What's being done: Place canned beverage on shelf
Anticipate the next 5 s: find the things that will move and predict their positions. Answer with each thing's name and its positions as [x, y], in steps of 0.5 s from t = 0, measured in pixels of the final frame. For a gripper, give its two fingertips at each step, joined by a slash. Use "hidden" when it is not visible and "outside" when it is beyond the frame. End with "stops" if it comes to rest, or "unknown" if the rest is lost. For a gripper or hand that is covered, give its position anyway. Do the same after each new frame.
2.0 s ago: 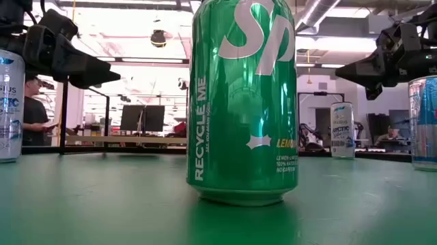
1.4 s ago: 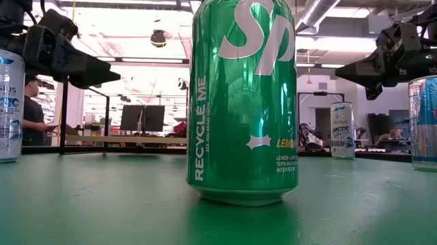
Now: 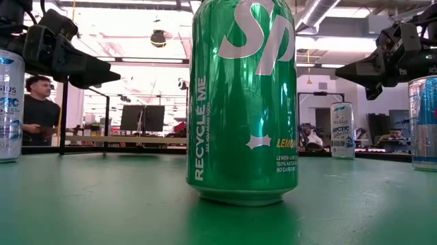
robot's left gripper: [119, 75]/[109, 67] [119, 75]/[109, 67] [120, 68]/[113, 44] [120, 52]/[114, 28] [119, 54]/[118, 32] [120, 52]/[116, 28] [121, 58]/[117, 35] [121, 63]/[117, 41] stops
robot's right gripper: [336, 74]/[335, 76] [336, 74]/[335, 76] [334, 67]/[334, 68] [334, 31]/[334, 33] [291, 44]/[294, 49] [258, 86]/[263, 91] [245, 101]/[251, 108] [239, 116]/[246, 122] [243, 116]/[249, 119] [252, 87]/[258, 91] [246, 23]/[249, 29]

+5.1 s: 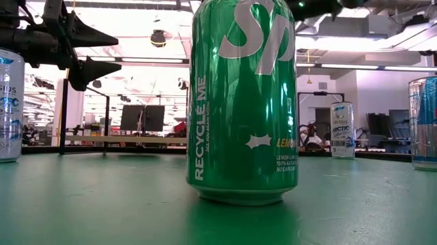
green Sprite can: hidden [198, 60] [188, 88] [183, 103] [182, 107] [182, 111] [182, 111] [182, 111] [185, 111] [195, 111] hidden
robot's left gripper: [121, 64]/[117, 42] [121, 65]/[117, 42] [121, 67]/[117, 45] [121, 68]/[117, 45] [120, 73]/[117, 52] [120, 76]/[117, 56] [120, 77]/[116, 59] stops
robot's right gripper: [241, 18]/[243, 25] [191, 39]/[192, 47] [176, 69]/[177, 76] [179, 72]/[181, 83] [184, 58]/[190, 69] [176, 78]/[192, 85] [171, 80]/[186, 88] [174, 85]/[189, 92] [183, 91]/[193, 95] [197, 99]/[207, 102] [207, 103]/[215, 105]

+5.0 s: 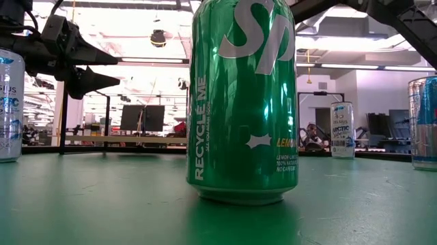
robot's left gripper: [119, 79]/[116, 62] [119, 79]/[117, 62] [119, 80]/[117, 62] [119, 80]/[117, 61] [119, 79]/[115, 60] [119, 78]/[113, 58] [118, 79]/[108, 56] [117, 80]/[107, 56] [118, 82]/[111, 59] stops
robot's right gripper: [207, 103]/[215, 106] [210, 105]/[219, 106] [210, 105]/[219, 107] [207, 95]/[218, 96] [195, 46]/[202, 59] outside outside outside/[239, 11] outside outside outside/[217, 17]

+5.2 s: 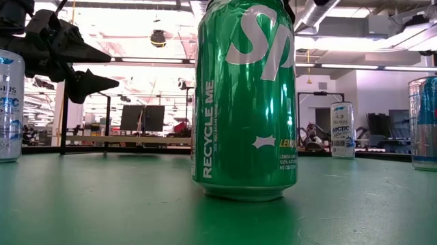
green Sprite can: [245, 99] [244, 98] [243, 98] [221, 70] [183, 24] [179, 45] [197, 94] [205, 112] [206, 112] hidden hidden
robot's right gripper: outside/[219, 26] outside/[227, 38] [247, 9]/[221, 65] outside/[217, 48] outside [179, 23]/[188, 37] [186, 78]/[196, 86] [194, 94]/[208, 101] [191, 95]/[208, 101] [189, 84]/[205, 91] [196, 80]/[205, 83]

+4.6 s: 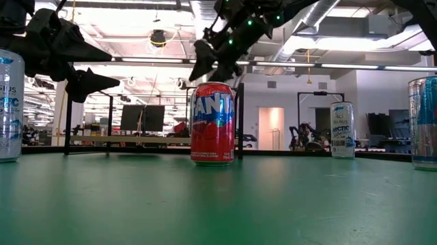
robot's right gripper: [189, 79]/[205, 85] [197, 80]/[205, 84] [196, 88]/[204, 94] [195, 92]/[204, 97] [200, 96]/[207, 100] [209, 95]/[216, 99] [211, 97]/[219, 101] [208, 95]/[216, 100] [207, 97]/[217, 101] [209, 70]/[219, 76] [226, 9]/[223, 34]

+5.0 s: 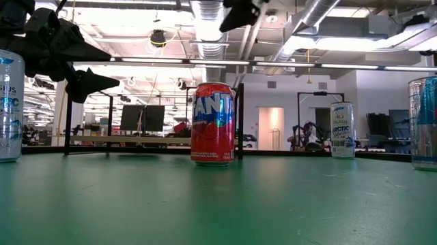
red Fanta can: [212, 125] [212, 125] [212, 125] [212, 125] [212, 125] [212, 125] [212, 125] [211, 124] [210, 123] [209, 123] [181, 78]
robot's left gripper: [118, 80]/[109, 58] [124, 45]/[112, 23] [162, 32]/[153, 15] [209, 37]/[201, 19] [227, 73]/[223, 63] [222, 84]/[218, 76] [220, 90]/[216, 82] [224, 100]/[221, 93] [223, 99]/[219, 93] [221, 97]/[218, 91] [192, 46]/[188, 38]
robot's right gripper: [226, 9]/[223, 34] [236, 12]/[236, 37] outside/[247, 18] [261, 0]/[253, 28] [263, 4]/[255, 30] [264, 5]/[255, 30] [262, 3]/[254, 30] [261, 1]/[253, 29] [256, 7]/[251, 32] stops

